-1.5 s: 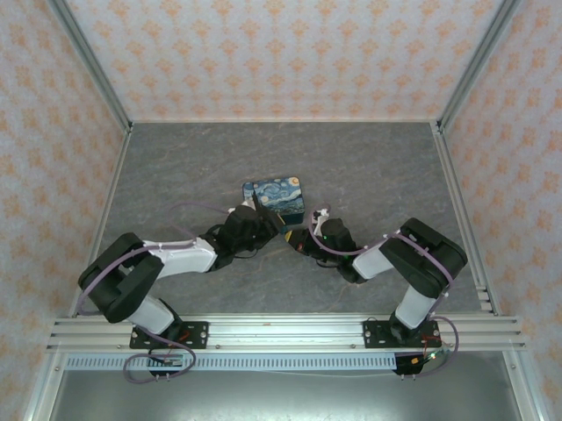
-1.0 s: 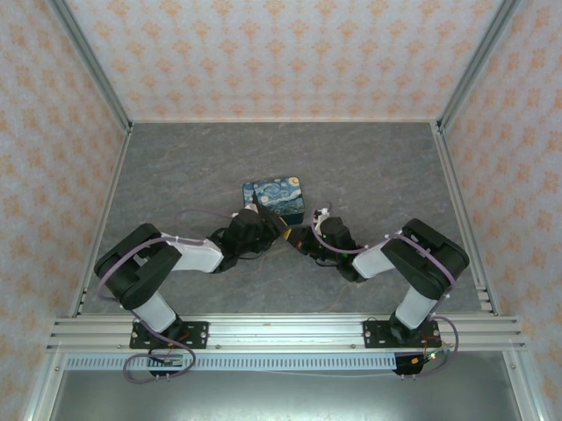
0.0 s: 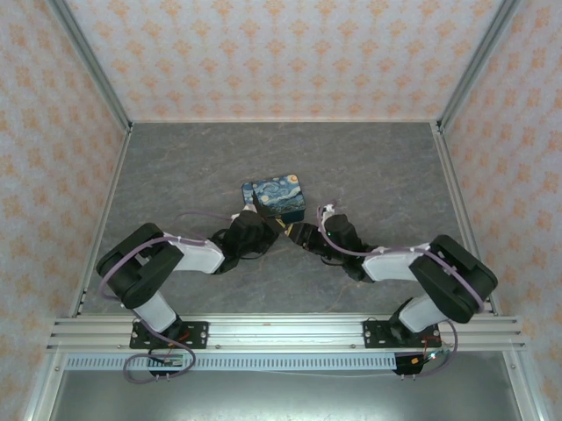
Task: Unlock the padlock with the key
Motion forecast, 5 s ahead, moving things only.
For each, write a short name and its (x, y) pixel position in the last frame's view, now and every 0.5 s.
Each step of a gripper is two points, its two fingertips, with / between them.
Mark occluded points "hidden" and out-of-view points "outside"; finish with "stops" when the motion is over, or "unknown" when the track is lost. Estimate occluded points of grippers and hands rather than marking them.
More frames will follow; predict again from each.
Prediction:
robot's right gripper: (289, 230)/(297, 233) (306, 229)/(320, 225) (315, 230)/(334, 212) (316, 242)/(332, 220) (306, 248)/(316, 228) (287, 243)/(295, 227) (285, 237)/(289, 229) (285, 235)/(287, 232) (285, 233)/(286, 233) (284, 232)/(284, 232) (279, 231)/(279, 231)

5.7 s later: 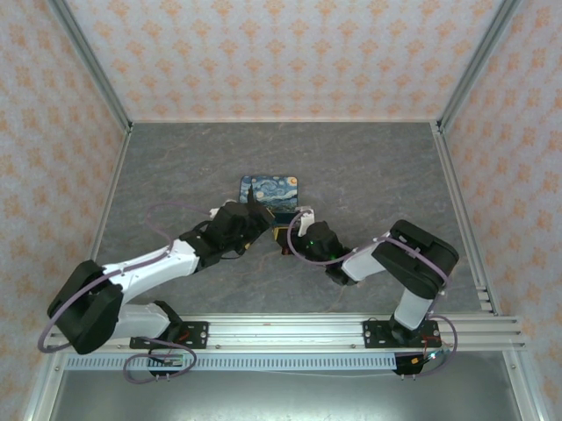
robot's left gripper: (252, 235)/(269, 217) (223, 228)/(240, 208) (217, 226)/(237, 207) (228, 210)/(249, 194) (240, 206)/(255, 195) (242, 206)/(255, 195) (242, 207)/(255, 195) (242, 207)/(255, 196) (242, 207)/(254, 196) (240, 209)/(253, 198) (240, 212)/(253, 200)
robot's right gripper: (277, 230)/(277, 230) (276, 230)/(277, 230) (279, 235)/(280, 236) (279, 230)/(291, 232) (269, 226)/(284, 227) (264, 221)/(278, 222) (263, 220)/(272, 220) (269, 219)/(274, 220) (272, 220)/(272, 220) (272, 220)/(272, 220) (276, 218)/(277, 218)

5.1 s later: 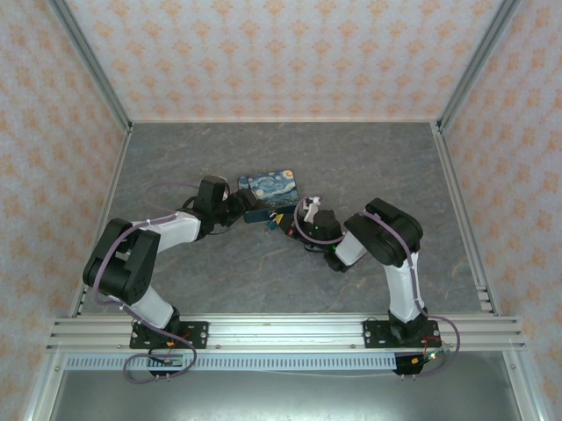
small teal padlock: (272, 224) (282, 222) (292, 223) (305, 230) (314, 241) (321, 253) (325, 261) stops
small silver key: (268, 231) (277, 229) (287, 229) (302, 237) (311, 249) (319, 262) (325, 269) stops
robot's left gripper: (240, 212)/(253, 200) (241, 213)/(255, 201) (228, 218)/(248, 203) (215, 216)/(239, 200) (209, 216)/(234, 200) (209, 218)/(233, 203) (200, 214)/(226, 199) (169, 209)/(201, 199) (158, 218)/(193, 212) (160, 215)/(194, 212) (168, 203)/(201, 202)
robot's right gripper: (278, 217)/(278, 217) (288, 213)/(288, 213) (297, 215)/(297, 216) (311, 221)/(311, 221) (323, 249)/(323, 249) (322, 252)/(325, 252) (323, 230)/(339, 231) (363, 202)/(393, 210) (388, 209)/(419, 219) (383, 199)/(413, 207) (377, 189)/(406, 195)

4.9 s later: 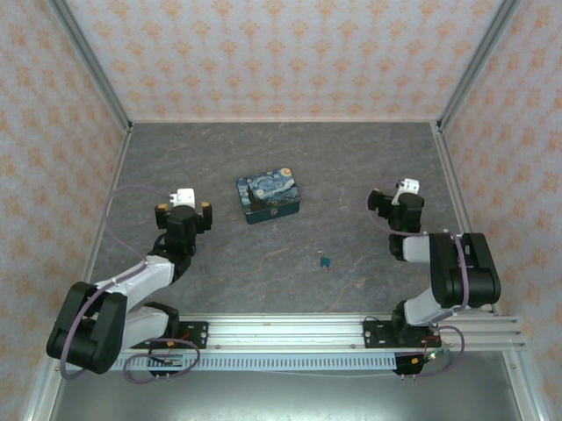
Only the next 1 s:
robot's left gripper: (168, 205)/(201, 204) (171, 200)/(202, 199) (170, 194)/(201, 192)

